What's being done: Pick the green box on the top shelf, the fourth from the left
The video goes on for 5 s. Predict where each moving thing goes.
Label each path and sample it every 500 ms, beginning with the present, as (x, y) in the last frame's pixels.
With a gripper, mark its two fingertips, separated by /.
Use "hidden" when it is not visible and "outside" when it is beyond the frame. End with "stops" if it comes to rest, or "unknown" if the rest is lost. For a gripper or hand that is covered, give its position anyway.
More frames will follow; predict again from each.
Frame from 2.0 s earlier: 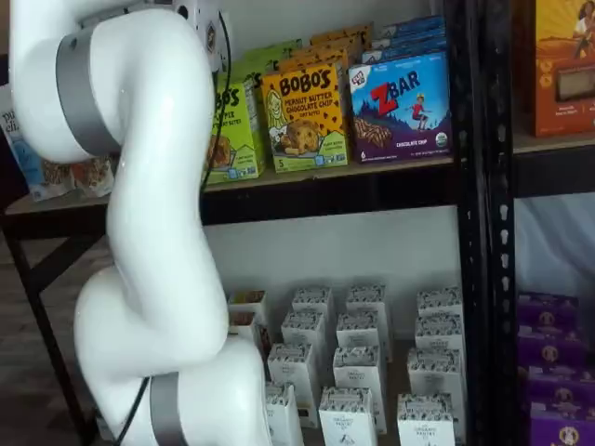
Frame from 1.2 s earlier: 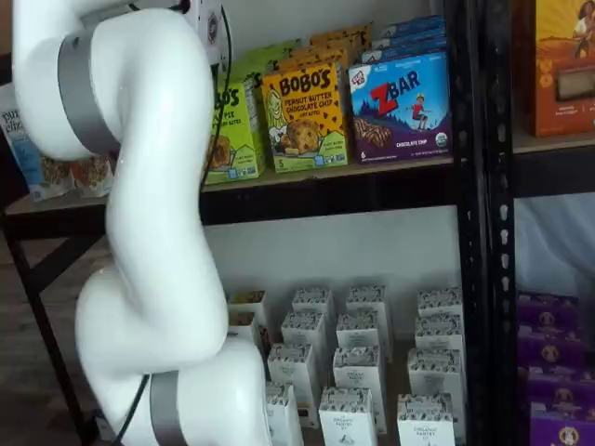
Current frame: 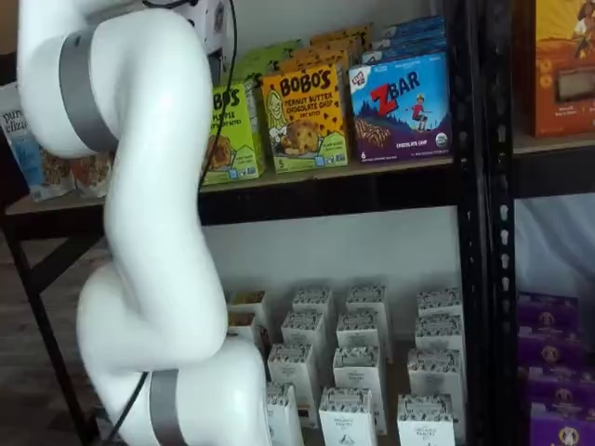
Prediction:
white gripper with black fingers: (195, 96)/(215, 89) (200, 93)/(219, 87) (208, 92)/(226, 87) (217, 95)/(234, 90) (224, 98)/(241, 94) (223, 104)/(240, 98) (224, 109)/(240, 102) (225, 114)/(240, 106) (226, 116)/(240, 109) stops

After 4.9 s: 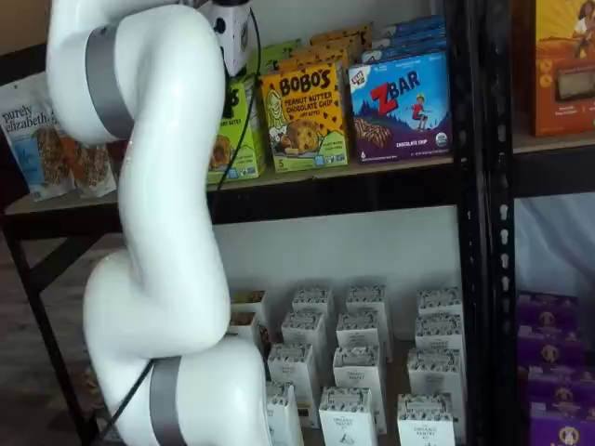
green Bobo's apple pie box: (222, 133) (222, 133) (222, 133) (222, 132) (222, 132) (221, 131) (218, 130) (214, 130) (210, 133) (206, 139) (204, 146)
white gripper with black fingers: (227, 118)/(239, 111) (227, 118)/(236, 112) (227, 117)/(233, 113) (227, 117)/(233, 113) (227, 116)/(232, 112) (226, 116)/(231, 112) (222, 114)/(228, 111) (218, 114)/(224, 110) (213, 117)/(220, 113) (210, 121)/(216, 117) (209, 128)/(216, 123)

